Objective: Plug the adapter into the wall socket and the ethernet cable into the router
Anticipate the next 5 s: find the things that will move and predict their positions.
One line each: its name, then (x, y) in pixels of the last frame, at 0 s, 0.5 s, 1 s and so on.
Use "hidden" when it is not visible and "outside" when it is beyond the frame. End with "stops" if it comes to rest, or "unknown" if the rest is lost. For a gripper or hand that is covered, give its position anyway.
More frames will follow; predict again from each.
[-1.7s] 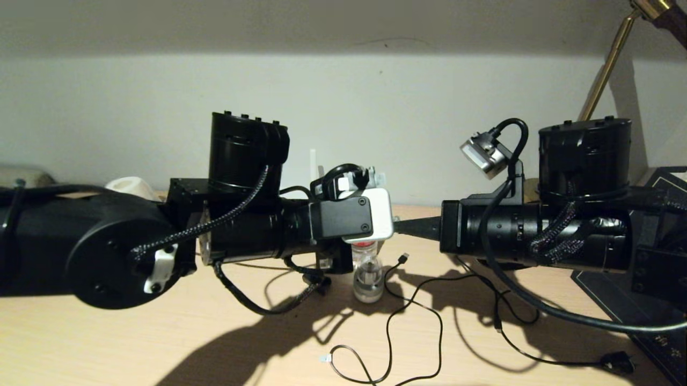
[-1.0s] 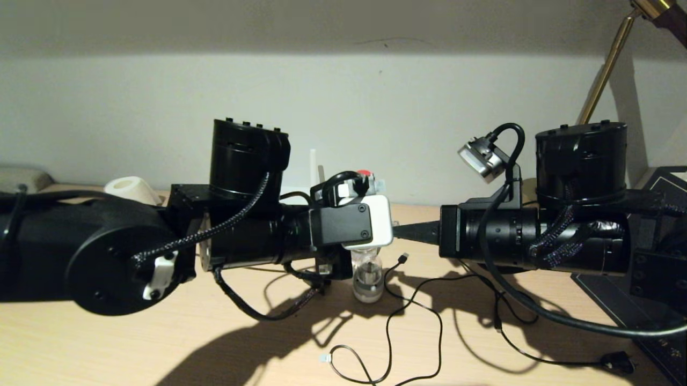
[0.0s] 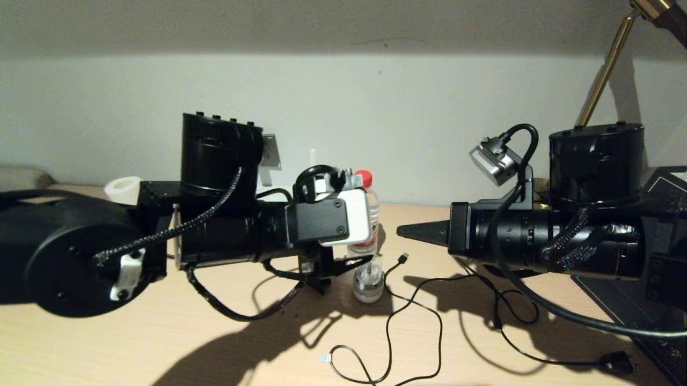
robot's left gripper: (352, 222) (245, 260) (236, 240) (263, 240) (268, 247) (267, 251) (265, 258) (264, 249) (267, 240) (267, 242) (269, 248)
robot's right gripper: (415, 233) (429, 248) (464, 286) (517, 328) (555, 356) (574, 366) (577, 370) (577, 371) (580, 374) (590, 378) (603, 384)

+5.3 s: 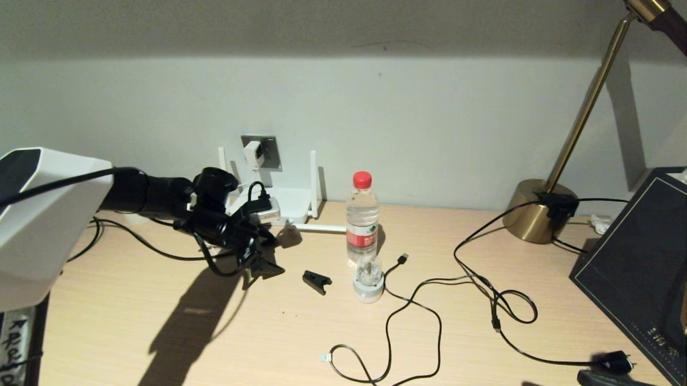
black ethernet cable: (137, 239) (137, 242) (137, 244) (137, 244) (137, 244) (137, 244) (137, 244) (137, 244) (139, 239) (153, 230) (173, 225)
robot's left gripper: (269, 256) (268, 263) (254, 259) (246, 256) (248, 256) (248, 258) (250, 254) (249, 252) (248, 242) (267, 212) (293, 221)
robot's right gripper: outside outside outside outside outside outside outside outside (611, 367) (534, 313) (466, 266)

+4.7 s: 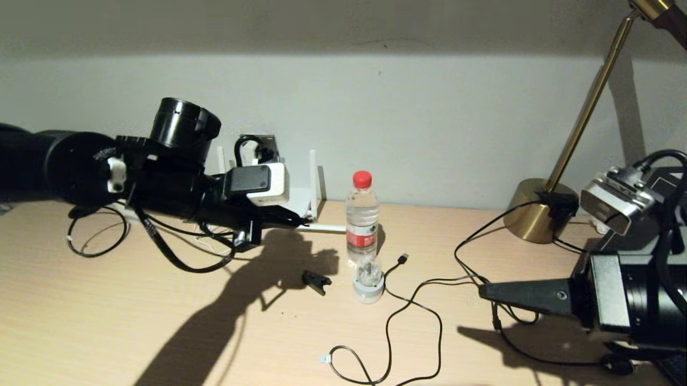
black ethernet cable: (163, 225) (181, 225) (193, 225) (200, 226) (199, 229) (200, 232) (205, 235) (210, 238) stops
robot's left gripper: (284, 217) (302, 218) (340, 214) (349, 222) (349, 226) (354, 230) (357, 236) stops
robot's right gripper: (506, 295) (438, 252) (418, 246) (408, 234) (406, 238) (404, 236) (402, 237) (401, 237) (400, 241) stops

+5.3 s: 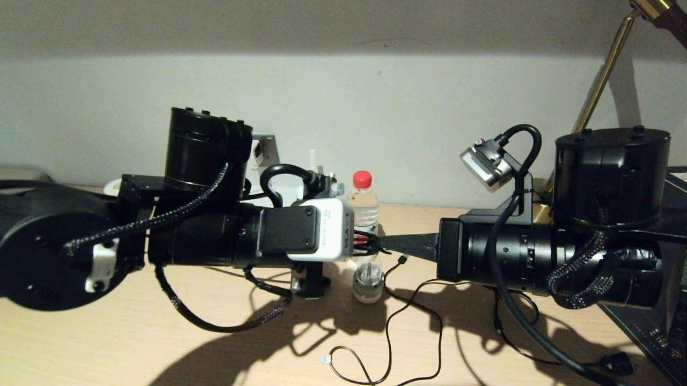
black ethernet cable: (209, 240) (211, 243) (212, 246) (213, 247) (213, 236) (211, 215) (211, 205) stops
robot's left gripper: (359, 240) (359, 243) (356, 242) (310, 217) (319, 211) (333, 167) (346, 157) (351, 150) stops
robot's right gripper: (399, 246) (397, 251) (399, 251) (409, 226) (407, 205) (403, 158) (400, 149) (410, 149) stops

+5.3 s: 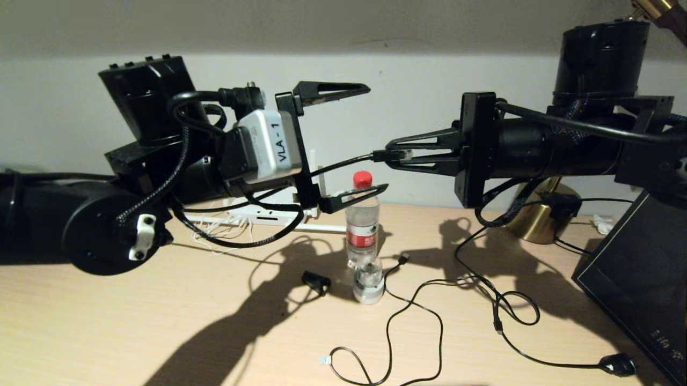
black ethernet cable: (216, 208) (215, 209) (217, 207) (216, 208) (213, 216) (173, 242) (134, 268) (134, 275) (134, 282) (142, 284) (156, 282)
robot's left gripper: (358, 145) (360, 148) (360, 151) (360, 151) (357, 164) (283, 172) (207, 196) (189, 209) (204, 227) (226, 231) (241, 232)
robot's right gripper: (408, 152) (406, 154) (408, 151) (409, 152) (417, 147) (503, 130) (633, 245) outside outside outside outside

